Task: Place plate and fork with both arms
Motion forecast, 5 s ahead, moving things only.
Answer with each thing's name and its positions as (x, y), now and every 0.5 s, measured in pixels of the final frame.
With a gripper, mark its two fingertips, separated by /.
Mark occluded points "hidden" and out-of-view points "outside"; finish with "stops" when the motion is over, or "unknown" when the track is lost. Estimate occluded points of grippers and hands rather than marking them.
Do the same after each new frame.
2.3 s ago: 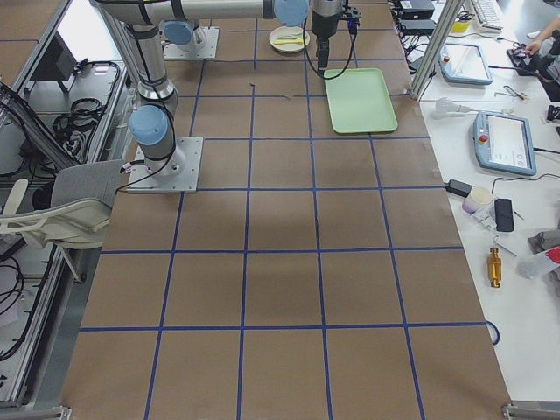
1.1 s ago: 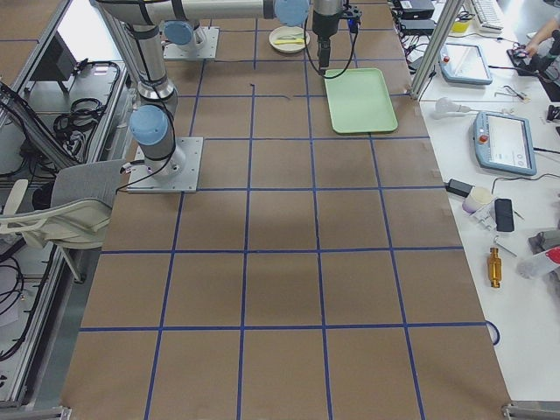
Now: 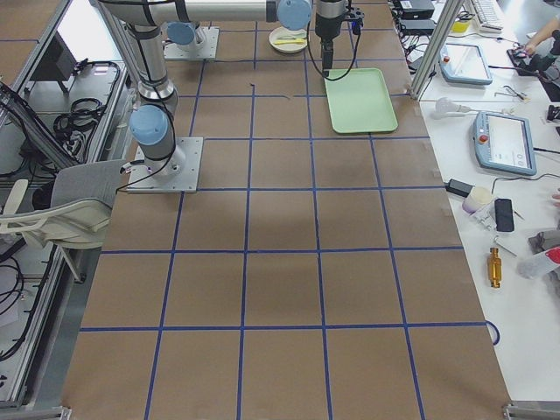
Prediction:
cream round plate: (289, 39) (289, 39) (289, 39) (289, 39) (289, 39) (289, 39) (289, 39) (289, 39) (295, 37) (302, 34) (318, 33)
yellow plastic fork: (289, 42) (289, 42) (289, 42) (289, 42) (289, 42) (289, 42) (289, 42) (289, 42) (295, 39) (302, 36) (318, 36)
pale green spoon: (290, 37) (290, 37) (290, 37) (290, 37) (290, 37) (290, 37) (290, 37) (290, 37) (296, 34) (303, 32) (319, 32)
robot's left gripper: outside outside outside outside (285, 2)/(290, 10) (284, 16)/(287, 21) (284, 25)/(287, 29) (284, 30)/(287, 33) (287, 30)/(288, 31) (294, 22)/(295, 22) (303, 15)/(303, 15)

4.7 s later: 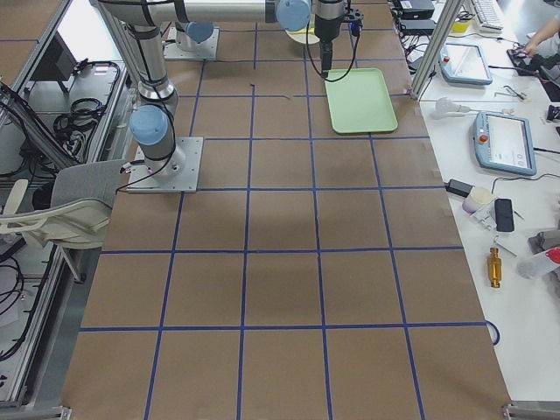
cream round plate: (305, 30) (328, 36) (350, 42) (361, 71) (362, 88) (362, 95) (362, 97) stops
yellow plastic fork: (305, 32) (327, 39) (349, 45) (361, 75) (361, 92) (361, 98) (361, 101) stops
pale green spoon: (306, 28) (329, 34) (351, 40) (362, 70) (362, 88) (362, 94) (362, 97) stops
robot's left gripper: (297, 18)/(297, 18) (312, 16)/(313, 16) (339, 32)/(340, 32) (354, 61)/(354, 61) (354, 79)/(355, 79) (353, 83)/(354, 84) (350, 74)/(354, 78) (341, 40)/(346, 48) outside/(331, 0) outside outside
robot's right gripper: (323, 60)/(324, 77) (323, 60)/(324, 77) (324, 60)/(324, 77) (324, 60)/(325, 77) (324, 61)/(325, 78) (325, 60)/(325, 77) (326, 62)/(327, 78) (341, 75)/(342, 92) (361, 87)/(364, 103) (366, 93)/(370, 107) (360, 94)/(363, 104)

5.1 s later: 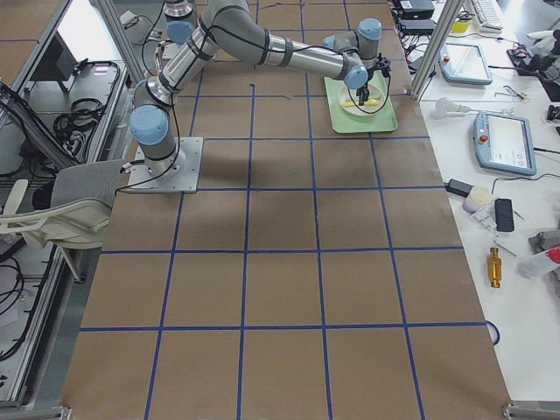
yellow plastic fork: (361, 103) (361, 103) (361, 103) (361, 103) (361, 103) (362, 101) (363, 102) (364, 113) (364, 122) stops
robot's right gripper: (359, 95)/(361, 105) (356, 99)/(358, 107) (354, 101)/(356, 108) (354, 101)/(355, 107) (353, 101)/(354, 106) (352, 102)/(353, 105) (357, 102)/(358, 105) (360, 115)/(360, 119) (357, 121)/(357, 125) (357, 121)/(357, 125) (358, 107)/(359, 121)

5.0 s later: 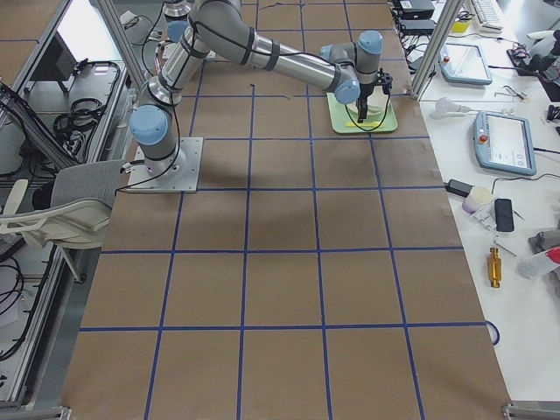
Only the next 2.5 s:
robot's right gripper: (358, 107)/(359, 121) (341, 82)/(342, 98) (312, 56)/(313, 73) (304, 42)/(305, 59) stops

